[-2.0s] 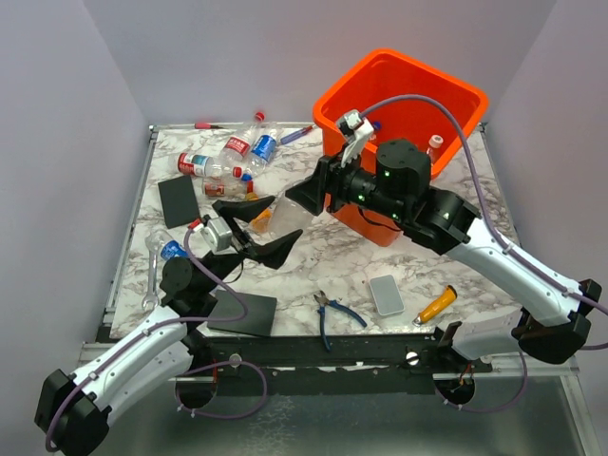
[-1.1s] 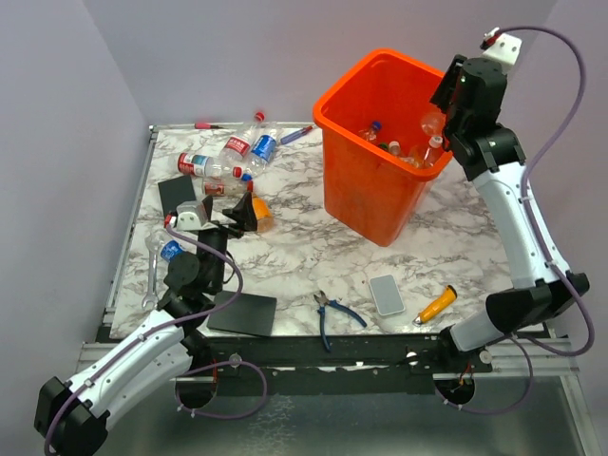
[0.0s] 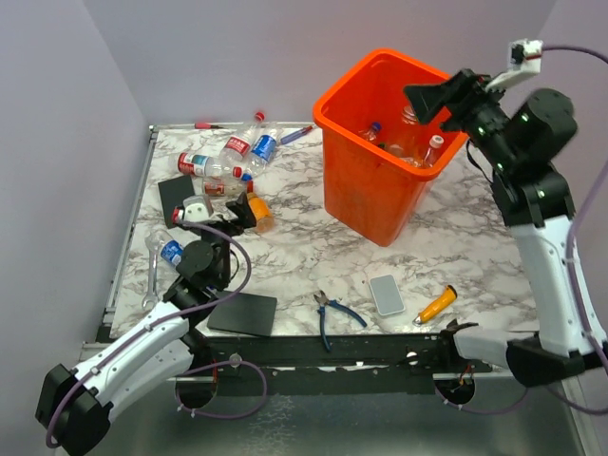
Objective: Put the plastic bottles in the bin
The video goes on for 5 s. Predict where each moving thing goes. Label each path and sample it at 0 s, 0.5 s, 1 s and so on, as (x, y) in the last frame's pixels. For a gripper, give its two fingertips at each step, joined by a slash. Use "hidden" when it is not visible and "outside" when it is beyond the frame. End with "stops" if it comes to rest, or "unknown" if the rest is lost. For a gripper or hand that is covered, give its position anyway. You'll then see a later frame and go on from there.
orange juice bottle: (258, 212) (258, 212) (258, 212) (255, 214) (251, 200) (246, 181) (259, 185) (276, 205) (279, 209) (278, 209) (301, 190)
robot's left gripper: (207, 200)/(243, 192) (223, 192)/(257, 183) (226, 212)/(256, 201) (235, 215)/(263, 204) (241, 221)/(261, 213) (242, 209)/(261, 201) (260, 192)/(280, 195) (278, 198)/(295, 211) (282, 204)/(298, 219) stops
robot's right gripper: (404, 87)/(433, 88) (383, 205)/(392, 184) (380, 227)/(392, 211) (380, 220)/(395, 211) (380, 222)/(394, 212) (379, 222)/(391, 211) (333, 214)/(356, 200) (317, 206)/(345, 189) (282, 195)/(310, 180) (274, 196)/(292, 188) (275, 197)/(286, 192)

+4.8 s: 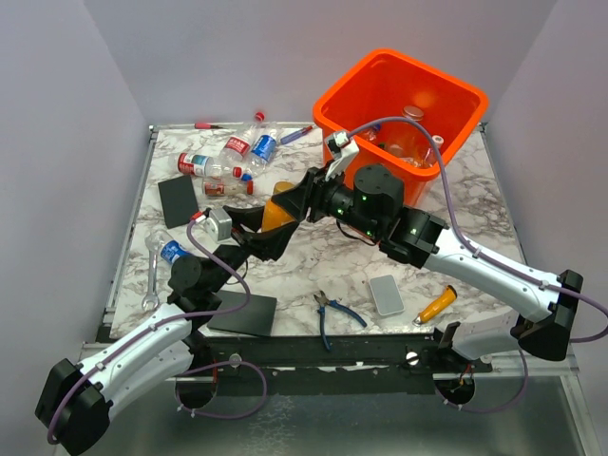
clear plastic jar: (406, 132) (406, 132) (406, 132) (406, 132) (406, 132) (386, 128) stops
orange juice bottle: (277, 209) (336, 161) (394, 113) (435, 88) (424, 118) (406, 149) stops
large Pepsi bottle with blue cap: (179, 257) (179, 257) (179, 257) (179, 257) (179, 257) (179, 257) (179, 257) (178, 260) (175, 266) (179, 263) (206, 204)
robot's left gripper: (281, 204)/(297, 220) (272, 199)/(297, 222) (211, 195)/(243, 194) (207, 201)/(240, 194) (209, 202)/(242, 194) (213, 202)/(247, 195) (207, 205)/(242, 194) (165, 239)/(192, 216) (166, 275)/(184, 248) (179, 274)/(193, 252) (204, 212)/(215, 200)
robot's right gripper: (275, 196)/(286, 191) (276, 199)/(287, 194) (343, 124)/(358, 119) (443, 67)/(462, 72) (428, 101)/(444, 106) (397, 104)/(432, 114) (383, 162)/(397, 141) (357, 222)/(363, 201) (350, 239)/(354, 215) (350, 237)/(355, 214) (317, 243)/(328, 218)

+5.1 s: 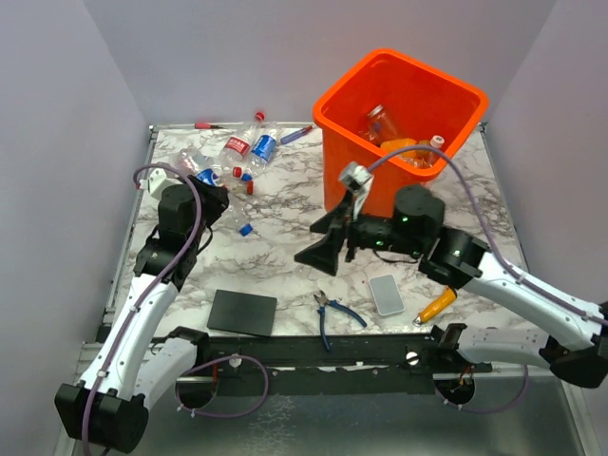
large Pepsi bottle with blue cap: (213, 189) (262, 171) (264, 169) (280, 165) (314, 192) (305, 221) (275, 220) (270, 228) (269, 229) (270, 228) (280, 206)
robot's left gripper: (213, 200)/(223, 189) (264, 177)/(271, 173) (269, 177)/(275, 175) (261, 177)/(279, 173) (239, 177)/(274, 208) (262, 205)/(274, 242) (262, 214)/(268, 248) (267, 208)/(272, 234) (266, 209)/(270, 224) (265, 210)/(270, 225) (284, 203)/(296, 217)
robot's right gripper: (297, 253)/(311, 226) (277, 242)/(301, 221) (275, 226)/(289, 216) (295, 220)/(304, 212) (342, 237)/(352, 229) (341, 268)/(350, 260) (306, 257)/(314, 248) (304, 262)/(311, 253) (302, 261)/(310, 252) (301, 247)/(325, 222) (335, 197)/(358, 169)

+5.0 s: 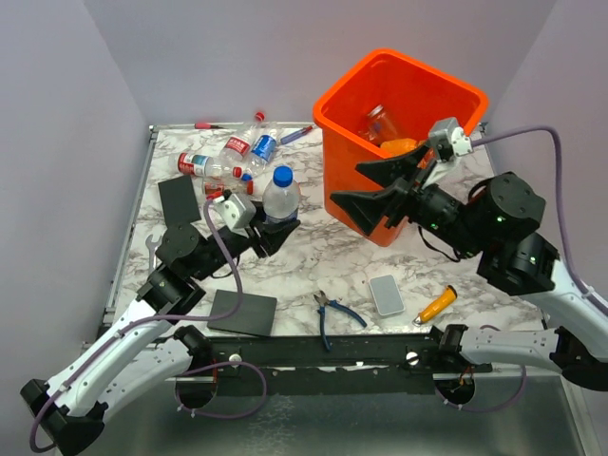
large Pepsi bottle with blue cap: (280, 204) (295, 219) (293, 219) (317, 203) (405, 119) (433, 76) (426, 98) (416, 99) (403, 97) (392, 95) (389, 94)
robot's left gripper: (288, 205)/(299, 219) (309, 220)/(315, 231) (308, 222)/(313, 233) (286, 212)/(302, 237) (203, 206)/(233, 206) (193, 215)/(223, 210) (201, 218)/(233, 211) (204, 220)/(236, 213) (206, 218)/(239, 209) (212, 212)/(247, 204) (218, 215)/(253, 208)
robot's right gripper: (331, 194)/(354, 166) (276, 183)/(298, 156) (259, 174)/(278, 155) (273, 173)/(282, 164) (448, 52)/(464, 54) (459, 18)/(475, 24) (419, 51)/(459, 63) (433, 77)/(472, 84) (412, 121)/(449, 124) (381, 62)/(418, 66) (369, 83)/(403, 83)

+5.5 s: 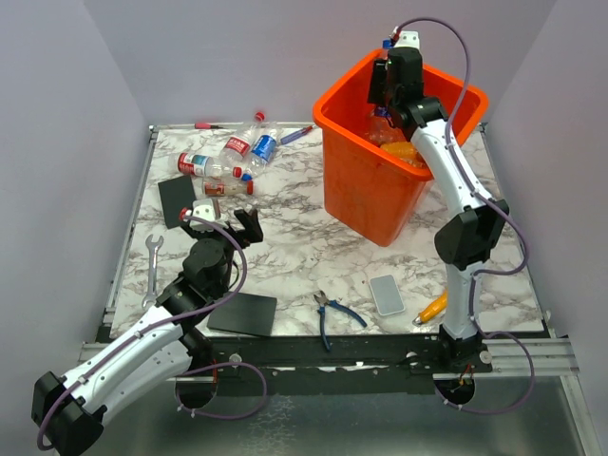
large Pepsi bottle with blue cap: (386, 93) (397, 90) (406, 111) (386, 143) (381, 149) stops
small clear bottle with wide red cap: (227, 188) (227, 188) (227, 188) (227, 188) (227, 188) (227, 188) (227, 188) (227, 188) (227, 196) (223, 164) (262, 143)
robot's left gripper: (219, 215)/(254, 209) (220, 215)/(254, 209) (219, 214)/(254, 208) (221, 214)/(255, 208) (218, 215)/(253, 209) (204, 188)/(231, 169) (218, 207)/(227, 178) (223, 200)/(227, 177) (223, 200)/(225, 191) (222, 171)/(226, 163) (261, 134)/(267, 135)
robot's right gripper: (374, 89)/(393, 90) (392, 69)/(409, 70) (387, 108)/(410, 107) (402, 92)/(438, 94) (390, 146)/(412, 127) (381, 237)/(393, 213) (385, 256)/(394, 230) (389, 261)/(397, 234) (391, 261)/(400, 235) (372, 227)/(379, 209) (305, 204)/(327, 178)

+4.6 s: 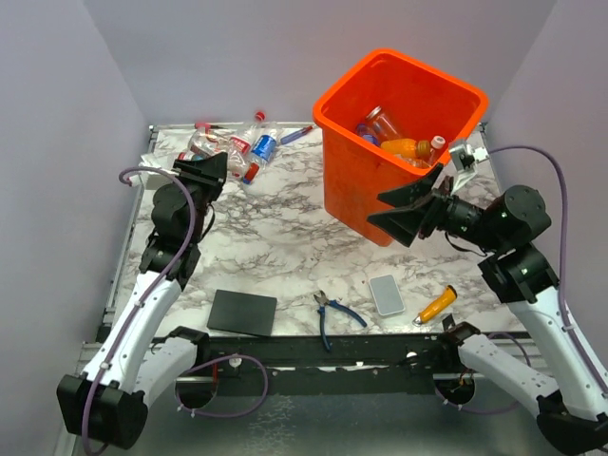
small clear bottle with wide red cap: (222, 156) (273, 140) (297, 171) (301, 169) (410, 99) (441, 67) (442, 69) (383, 123) (378, 129) stops
robot's left gripper: (220, 161)/(225, 153) (267, 137)/(273, 141) (293, 168)/(297, 177) (288, 158)/(301, 182) (216, 157)/(249, 154) (211, 191)/(245, 182) (211, 195)/(244, 185) (210, 196)/(243, 185) (207, 201)/(241, 188) (196, 182)/(212, 154) (209, 173)/(217, 144)
robot's right gripper: (368, 217)/(376, 196) (299, 205)/(322, 181) (288, 209)/(312, 185) (292, 207)/(302, 196) (366, 133)/(384, 126) (418, 90)/(436, 93) (416, 99)/(431, 103) (392, 103)/(420, 111) (407, 121)/(434, 117) (403, 208)/(421, 196) (413, 217)/(431, 202)

